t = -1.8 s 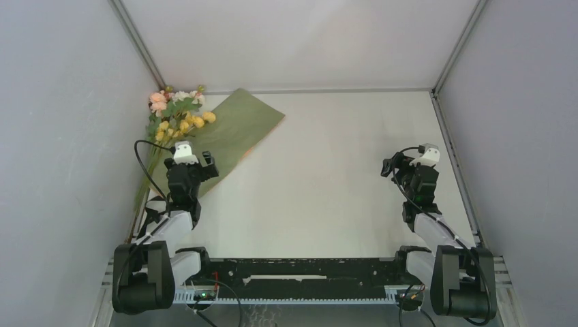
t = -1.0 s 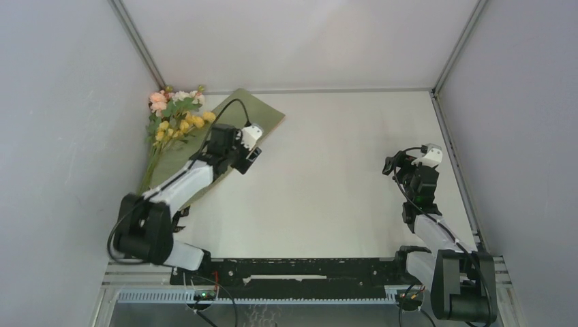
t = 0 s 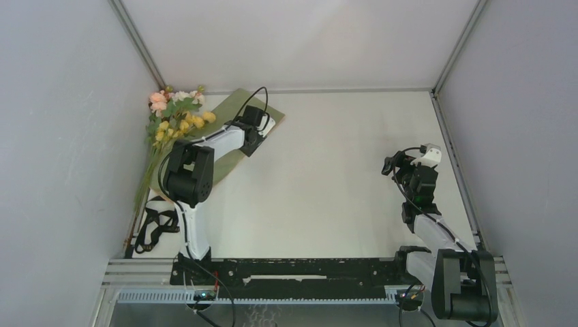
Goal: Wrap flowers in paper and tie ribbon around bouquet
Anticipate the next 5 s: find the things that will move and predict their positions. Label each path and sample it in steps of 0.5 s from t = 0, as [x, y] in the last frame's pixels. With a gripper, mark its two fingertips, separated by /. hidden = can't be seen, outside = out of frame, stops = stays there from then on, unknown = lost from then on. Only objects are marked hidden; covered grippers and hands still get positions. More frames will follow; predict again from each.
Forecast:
orange and green wrapping paper: [217, 144] [222, 146] [244, 154] [287, 169] [305, 182] [305, 187] [315, 180] stops
robot's left gripper: [240, 147]/[247, 152] [241, 147]/[241, 147] [256, 130]/[256, 130] [278, 138]/[278, 138] [255, 130]/[255, 130] [255, 128]/[255, 128] [279, 112]/[279, 112] [252, 104]/[269, 115] [159, 133]/[175, 139] [169, 142]/[181, 147] [175, 142]/[181, 145]
robot's right gripper: [388, 158]/[408, 165] [388, 158]/[408, 165] [383, 149]/[403, 155] [367, 159]/[382, 163] [361, 165]/[377, 171] [358, 171]/[373, 178] [367, 155]/[382, 161] [366, 154]/[381, 158] [358, 153]/[374, 156] stops

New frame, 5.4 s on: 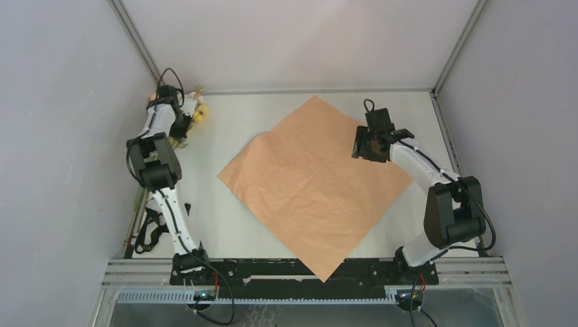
yellow flower stem: [176, 136] [205, 112] [226, 119] [233, 125] [275, 126] [311, 133] [315, 144] stops
white flower stem: [173, 125] [210, 132] [224, 136] [226, 136] [227, 136] [229, 136] [231, 137] [230, 137] [232, 134] [240, 140] [241, 153]
black ribbon: [160, 220] [215, 220] [225, 228] stops
robot's left gripper: [182, 140]/[182, 140] [200, 103]/[200, 103] [228, 120]/[228, 120] [238, 128]/[238, 128] [226, 130]/[240, 126] [220, 150]/[234, 146] [225, 144]/[231, 143] [226, 144]/[226, 144] [231, 143]/[231, 143] [239, 149]/[239, 149] [241, 149]/[241, 149]
robot's right gripper: [355, 156]/[371, 159] [322, 151]/[338, 150] [241, 140]/[254, 138] [234, 155]/[245, 154] [266, 155]/[266, 155] [322, 147]/[324, 147] [323, 152]/[334, 151] [329, 151]/[341, 151] [308, 152]/[321, 150] [238, 158]/[253, 159] [239, 171]/[239, 171]

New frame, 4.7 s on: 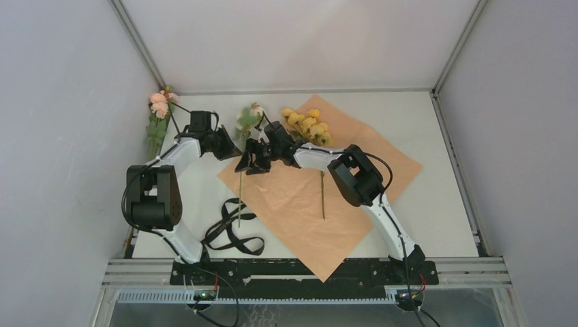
white flower stem: [246, 150] [238, 156] [238, 157] [239, 157] [239, 157] [243, 156] [235, 160] stops
black ribbon: [226, 229] [220, 227] [220, 227] [220, 227] [220, 227] [227, 229] [239, 233] [243, 234] [244, 234] [244, 234] [248, 235]
robot's left gripper: [241, 153]/[241, 153] [225, 147]/[235, 143] [231, 150]/[246, 151] [235, 146]/[241, 148] [232, 157]/[238, 159] [243, 158]/[243, 158] [235, 156]/[235, 156] [227, 157]/[231, 155] [228, 156]/[232, 154] [234, 172]/[237, 171] [237, 171]/[237, 171]
robot's right gripper: [236, 170]/[246, 173] [243, 162]/[243, 162] [260, 157]/[262, 158] [281, 158]/[285, 158] [296, 159]/[301, 159] [319, 154]/[324, 154] [326, 153]/[331, 153] [328, 156]/[334, 156] [334, 156]/[340, 157] [348, 155]/[354, 156] [351, 155]/[358, 156]

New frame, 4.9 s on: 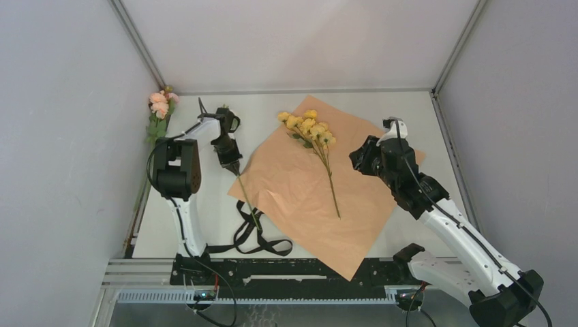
white flower stem: [238, 164] [204, 108] [247, 106] [259, 126] [310, 136] [295, 152] [282, 166] stops
pink flower stem: [154, 138] [154, 138] [154, 138] [154, 138] [154, 138] [154, 138] [154, 138] [154, 138] [154, 138] [154, 138] [187, 141]
robot's left gripper: [238, 174]/[238, 174] [219, 131]/[219, 131] [256, 140]/[256, 140] [213, 135]/[230, 135] [154, 153]/[167, 154] [145, 154]/[154, 155] [149, 159]/[157, 160] [149, 156]/[155, 158] [148, 164]/[153, 167] [152, 166]/[152, 166] [164, 136]/[164, 136]
robot's right gripper: [352, 155]/[359, 156] [305, 168]/[314, 166] [234, 171]/[246, 163] [272, 173]/[272, 173] [318, 177]/[321, 177] [314, 178]/[326, 175] [312, 176]/[324, 173] [316, 175]/[328, 171] [319, 172]/[332, 168] [322, 168]/[334, 164] [315, 164]/[328, 161]

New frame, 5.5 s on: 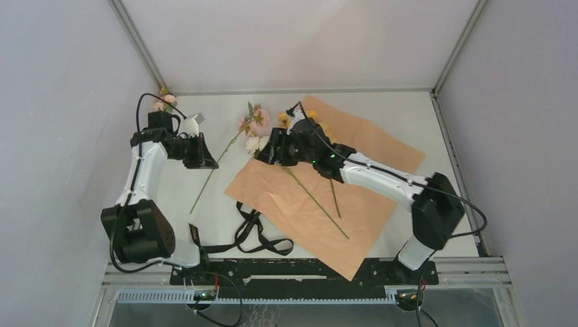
pink flower stem: [235, 145] [234, 145] [240, 134] [274, 95] [316, 136] [308, 161] stops
peach flower stem: [156, 128] [156, 128] [156, 128] [156, 128] [156, 128] [156, 128] [156, 128] [156, 128] [156, 128] [156, 123] [157, 112]
robot's left gripper: [217, 166]/[217, 166] [222, 176]/[222, 176] [218, 180]/[224, 180] [157, 153]/[177, 159] [140, 130]/[155, 137] [147, 131]/[159, 141] [148, 129]/[153, 137] [152, 133]/[160, 141] [154, 111]/[163, 120] [158, 108]/[164, 118] [159, 113]/[159, 113]
robot's right gripper: [258, 157]/[272, 157] [225, 157]/[234, 167] [220, 155]/[220, 155] [266, 121]/[266, 121] [317, 159]/[323, 156] [325, 161]/[334, 157] [338, 156]/[347, 152] [341, 156]/[351, 153] [346, 157]/[356, 154] [352, 155]/[362, 152] [355, 159]/[364, 156]

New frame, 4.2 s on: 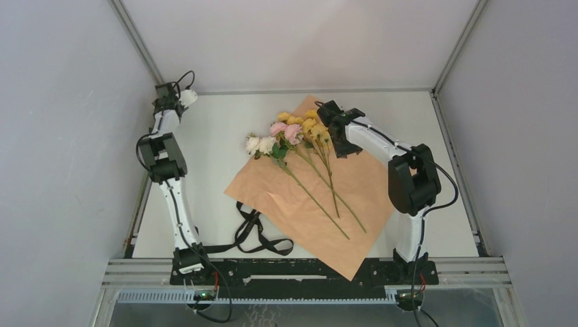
peach flower stem: [156, 128] [157, 117] [157, 107] [167, 98] [224, 103] [277, 103] [302, 131] [312, 155] stops
robot's left gripper: [158, 106]/[165, 114] [160, 112]/[160, 113] [153, 111]/[153, 111] [163, 78]/[163, 78] [237, 86]/[237, 86] [253, 94]/[254, 94] [219, 155]/[241, 155] [218, 200]/[237, 187] [236, 203]/[253, 188] [226, 174]/[240, 160] [223, 168]/[237, 154]
robot's right gripper: [349, 156]/[359, 153] [354, 157]/[363, 154] [355, 159]/[364, 156] [315, 149]/[325, 145] [246, 142]/[262, 131] [265, 123]/[265, 123] [326, 142]/[327, 142] [315, 156]/[330, 151] [279, 191]/[289, 188] [256, 161]/[263, 161] [300, 133]/[311, 133]

